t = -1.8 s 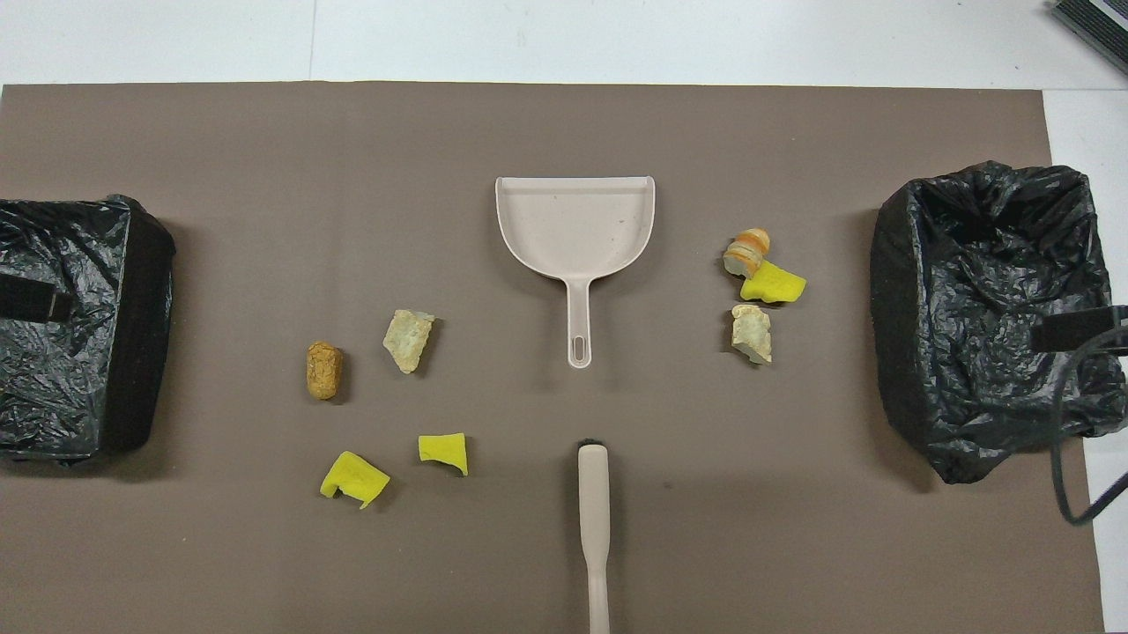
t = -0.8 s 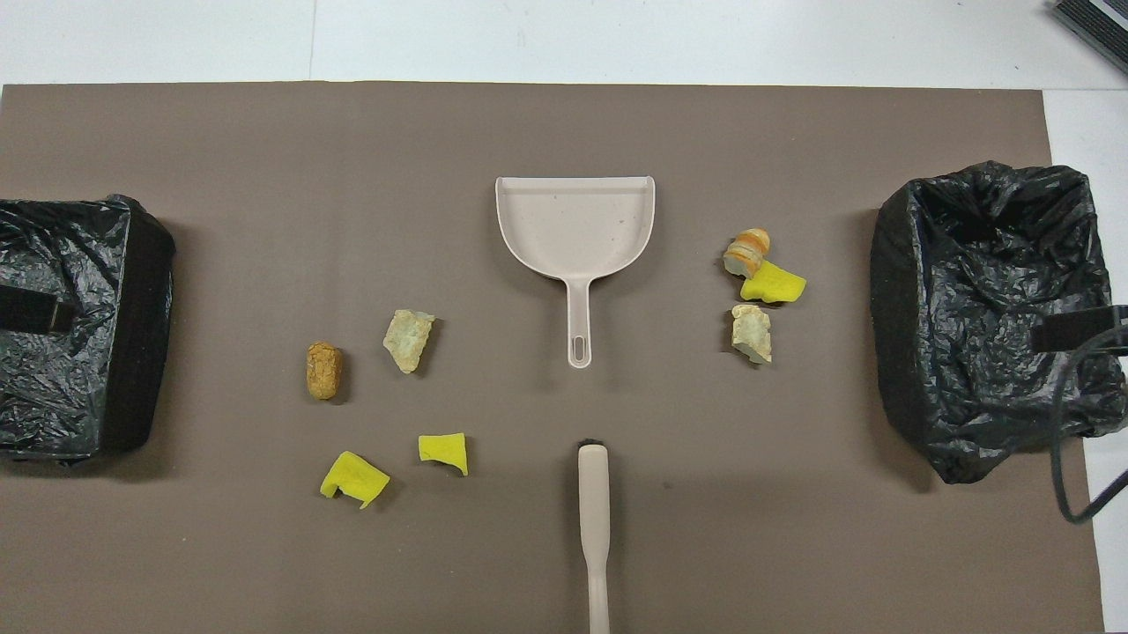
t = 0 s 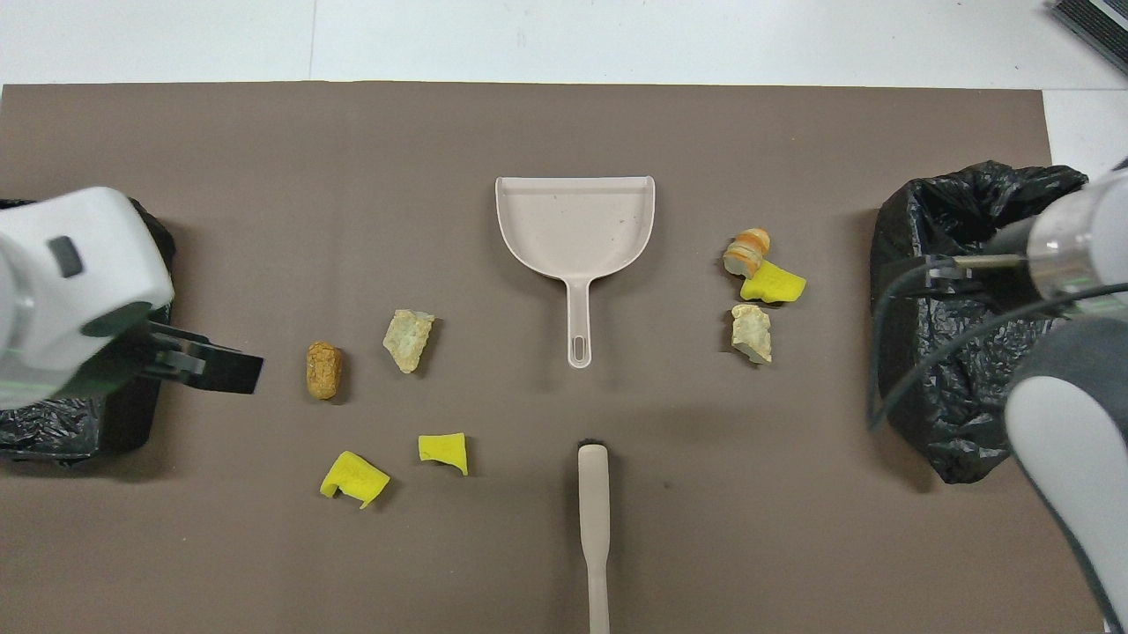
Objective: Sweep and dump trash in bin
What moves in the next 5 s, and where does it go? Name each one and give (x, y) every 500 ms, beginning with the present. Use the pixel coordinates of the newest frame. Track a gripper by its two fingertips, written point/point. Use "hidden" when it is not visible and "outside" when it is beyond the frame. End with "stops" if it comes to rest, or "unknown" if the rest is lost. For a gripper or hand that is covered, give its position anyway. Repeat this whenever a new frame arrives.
beige dustpan: (576, 238) (576, 238) (576, 238) (576, 238) (576, 238) (576, 236) (606, 222) (625, 263) (604, 361) (575, 416) (564, 418)
beige hand brush: (594, 541) (594, 541) (594, 541) (594, 541) (594, 541) (594, 539) (538, 511) (424, 444) (307, 388) (271, 400) (314, 390)
brown nugget: (322, 370) (322, 370) (322, 370) (322, 370) (322, 370) (322, 370) (322, 370) (322, 370) (322, 370) (326, 369) (361, 366)
robot's left gripper: (255, 369)/(154, 341) (460, 465)/(374, 440) (576, 568)/(501, 543) (628, 610)/(558, 592) (626, 615)/(561, 601) (604, 604)/(584, 600) (550, 590)/(530, 589) (444, 498)/(422, 502) (316, 432)/(293, 435) (284, 452)/(263, 455) (316, 439)/(297, 439)
robot's right gripper: (971, 288)/(880, 286) (759, 270)/(687, 263) (656, 288)/(589, 281) (612, 305)/(547, 300) (608, 318)/(547, 316) (597, 322)/(567, 321) (654, 283)/(633, 291) (743, 303)/(732, 324) (696, 372)/(692, 394) (678, 423)/(674, 446) (658, 429)/(653, 451)

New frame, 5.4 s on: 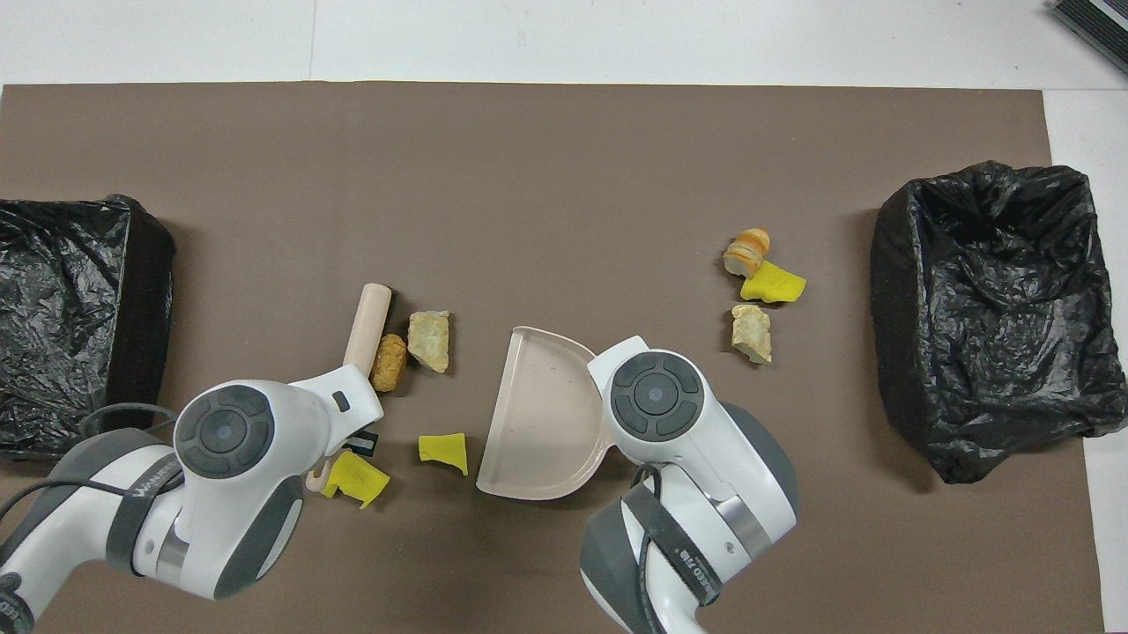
beige hand brush: (349, 382) (449, 428) (444, 441) (416, 454) (330, 487) (289, 524) (338, 518) (412, 498) (488, 476) (489, 464) (468, 448)
brown nugget: (388, 363) (478, 420) (513, 444) (539, 461) (550, 460) (550, 460) (550, 460) (557, 460) stops
pale bread chunk: (430, 340) (516, 387) (548, 402) (571, 410) stops
large yellow sponge piece: (354, 477) hidden hidden hidden (354, 477) (354, 477) (381, 470) (445, 464) (517, 458) (521, 449) (509, 439)
small yellow sponge piece: (444, 451) (446, 456) (448, 458) (449, 460) (449, 460) (449, 460) (449, 460) (490, 460) (540, 461) (541, 456) (528, 450)
robot's left gripper: (345, 429)/(326, 425) (428, 478)/(411, 469) (485, 509)/(468, 501) (411, 510)/(391, 507) (344, 536)/(323, 540) (307, 572)/(286, 578) (363, 568)/(344, 577) (472, 524)/(455, 532) (518, 519)/(500, 524) (525, 513)/(506, 516) (478, 491)/(458, 494)

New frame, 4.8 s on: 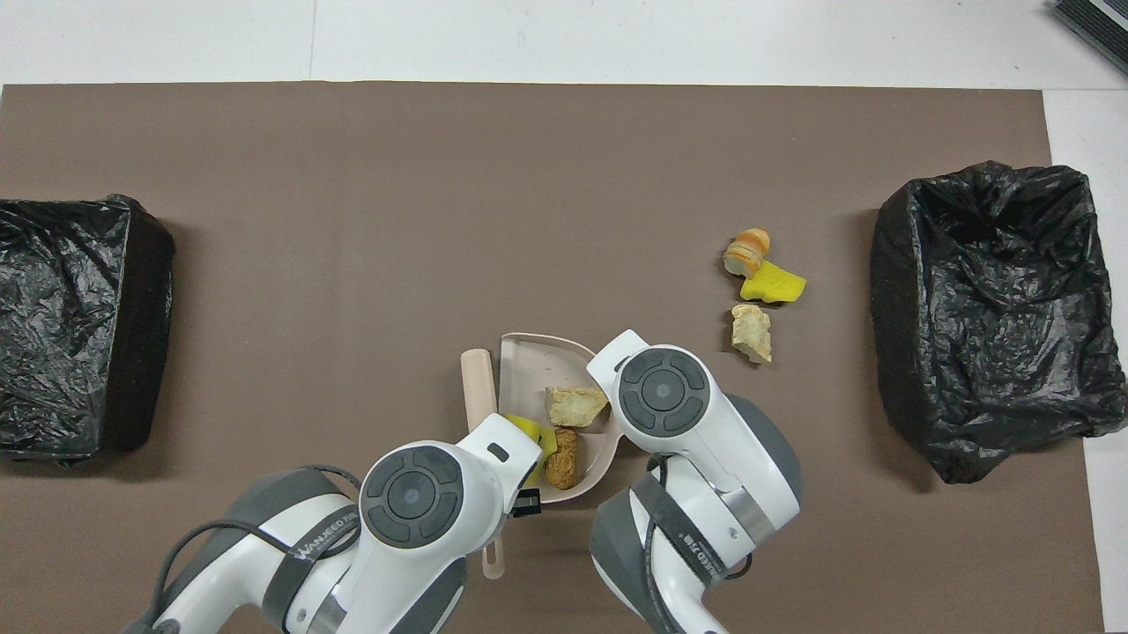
beige dustpan: (559, 419) (559, 419) (566, 415) (566, 412) (566, 412) (566, 412) (566, 412) (604, 404) (717, 378) (911, 340) (1080, 300)
beige hand brush: (485, 458) (450, 438) (418, 431) (404, 438) (466, 484) (516, 480) (488, 472) (462, 475) (436, 474) (464, 523) (503, 568)
brown nugget: (562, 458) (562, 458) (568, 454) (566, 453) (566, 453) (584, 451) (584, 451) (621, 445) (729, 428) (923, 394) (1085, 351)
pale bread chunk: (575, 407) (575, 407) (582, 402) (582, 400) (582, 400) (583, 398) (584, 399) (622, 392) (733, 367) (930, 330) (1091, 289)
large yellow sponge piece: (520, 444) (499, 435) (499, 432) (495, 430) (509, 431) (555, 422) (537, 427) (569, 419) (673, 392) (865, 353) (1028, 315)
small yellow sponge piece: (539, 453) (517, 447) (521, 443) (518, 440) (531, 442) (569, 436) (557, 439) (590, 430) (699, 406) (896, 368) (1061, 328)
robot's left gripper: (502, 505)/(482, 508) (468, 489)/(448, 492) (434, 483)/(413, 484) (415, 488)/(394, 489) (468, 534)/(449, 533) (533, 536)/(512, 535) (505, 525)/(484, 526) (466, 526)/(444, 526) (433, 511)/(411, 511) (468, 592)/(447, 593) outside
robot's right gripper: (663, 410)/(663, 433) (663, 410)/(663, 433) (671, 407)/(669, 429) (668, 408)/(667, 430) (671, 411)/(669, 433) (671, 411)/(669, 433) (671, 411)/(669, 433) (688, 413)/(686, 435) (813, 405)/(810, 431) (1054, 366)/(1050, 393) outside

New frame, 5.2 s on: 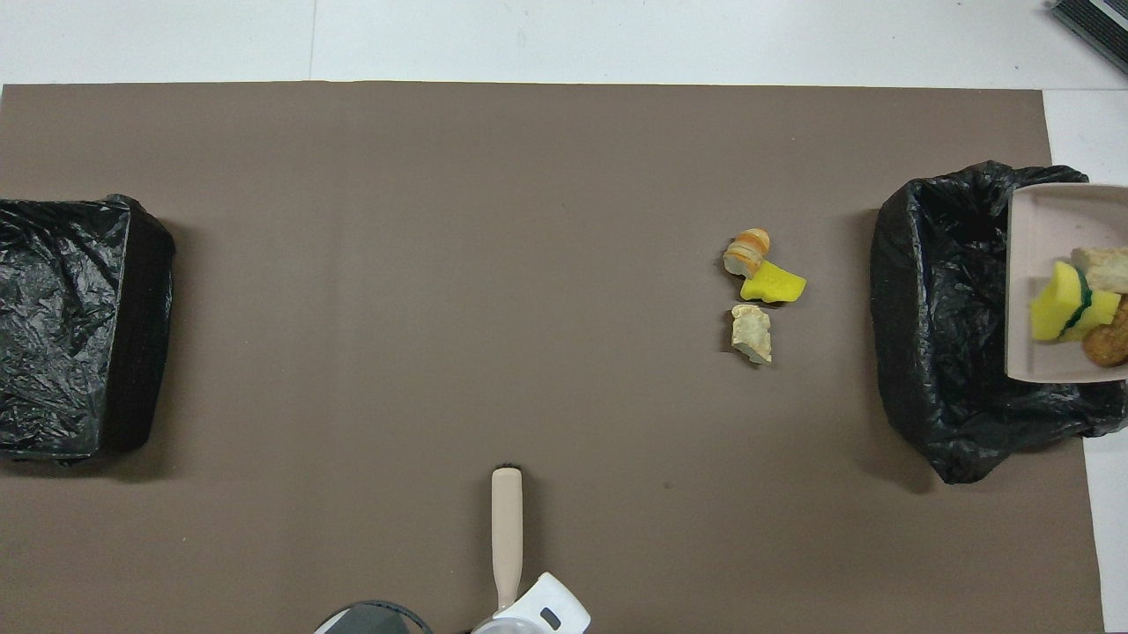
beige dustpan: (1117, 285) (1125, 302) (1126, 298) (1126, 297) (933, 264) (744, 233) (618, 219) (551, 230) (518, 254) stops
brown nugget: (1114, 333) (1048, 364) (1019, 380) (1026, 382) hidden hidden (1026, 382) stops
pale bread chunk: (1117, 271) (1065, 306) (1041, 334) hidden hidden hidden (1047, 343) stops
large yellow sponge piece: (1057, 301) (995, 317) (967, 322) (971, 324) hidden hidden (971, 324) stops
small yellow sponge piece: (1091, 313) (1022, 329) (991, 324) (996, 321) hidden hidden (996, 321) stops
robot's left gripper: (519, 632)/(499, 632) (519, 631)/(500, 631) (520, 627)/(496, 628) (535, 554)/(465, 553) (448, 402)/(367, 384) (302, 283)/(206, 262) (113, 283)/outside (71, 286)/outside (70, 293)/outside stops
robot's right gripper: outside outside outside outside (1075, 297)/(1062, 326) (811, 347)/(787, 362) (640, 319)/(615, 320) (547, 338)/(524, 337) (526, 348)/(501, 346) (561, 363)/(492, 360) (616, 419)/(539, 416)

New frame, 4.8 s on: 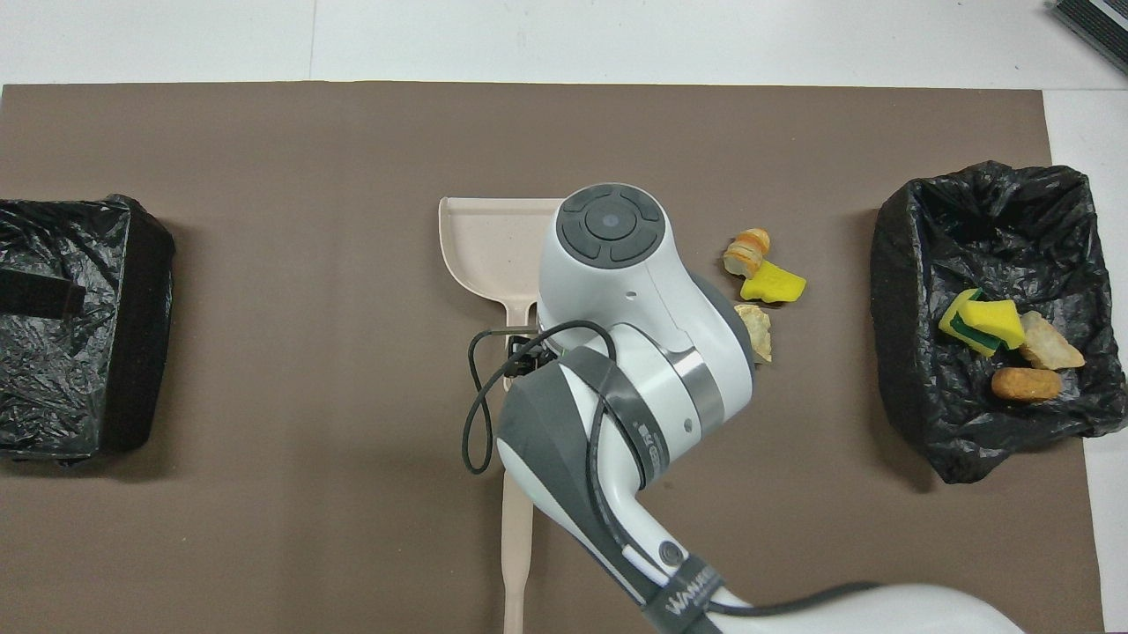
beige dustpan: (518, 259) (518, 259) (518, 259) (518, 259) (518, 259) (518, 259) (520, 252) (533, 259) (544, 274) (546, 277) (553, 278)
beige hand brush: (516, 560) (516, 560) (516, 560) (516, 560) (526, 563) (561, 533) (668, 464) (786, 351) (851, 294) (823, 302) (758, 310)
orange-crusted bread piece: (747, 252) (747, 252) (747, 252) (747, 252) (747, 252) (747, 252) (747, 252) (747, 252) (747, 252) (734, 257) (679, 248)
yellow sponge piece: (772, 284) (772, 284) (772, 284) (772, 284) (772, 284) (772, 284) (772, 284) (772, 284) (772, 284) (761, 289) (700, 298)
robot's left gripper: (69, 298)/outside (101, 292)/outside (340, 288)/(252, 264) (492, 322)/(418, 308) (541, 331)/(476, 320) (545, 348)/(494, 339) (514, 333)/(495, 329) (501, 328)/(496, 326) (503, 364)/(488, 351) stops
robot's right gripper: (610, 380)/(535, 378) (587, 519)/(511, 514) (552, 620)/(482, 615) (555, 627)/(488, 621) (529, 621)/(510, 619) (563, 587)/(543, 584) (673, 514)/(653, 512) (809, 386)/(788, 389) (893, 321)/(874, 330) (856, 330)/(839, 339) (765, 359)/(748, 364)

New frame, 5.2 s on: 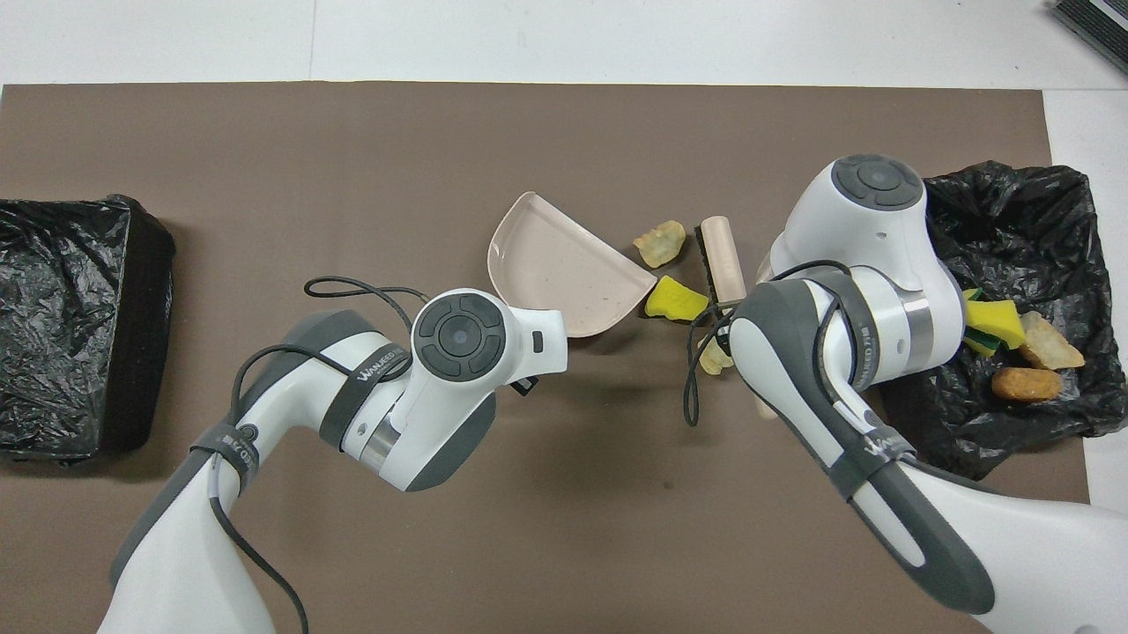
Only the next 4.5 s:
beige dustpan: (555, 278) (556, 279) (561, 281) (562, 287) (545, 296) (538, 323) (543, 343) (546, 351) (543, 347) (541, 342)
beige hand brush: (737, 312) (804, 317) (775, 374) (712, 376) (725, 344) (734, 360) (695, 374) (664, 379) (632, 381) (622, 373)
yellow sponge piece: (677, 301) (677, 302) (677, 309) (665, 326) (646, 339) (638, 345) (623, 361) (606, 372) (579, 376) (536, 375)
ragged pale bread chunk: (723, 347) (723, 347) (712, 350) (678, 358) (677, 353) (679, 350) (656, 357) (632, 361) (600, 362) (557, 361)
robot's left gripper: (503, 359)/(486, 345) (503, 360)/(485, 344) (502, 360)/(486, 343) (492, 354)/(480, 336) (448, 325)/(442, 304) (437, 337)/(436, 316) (449, 365)/(449, 343) (447, 365)/(447, 344) stops
robot's right gripper: (755, 353)/(737, 356) (852, 359)/(832, 358) (783, 419)/(765, 419) (716, 423)/(698, 423) (730, 390)/(711, 390) (750, 398)/(731, 398) (687, 422)/(668, 421) (682, 421)/(664, 420) (636, 424)/(619, 422) (599, 423)/(581, 420)

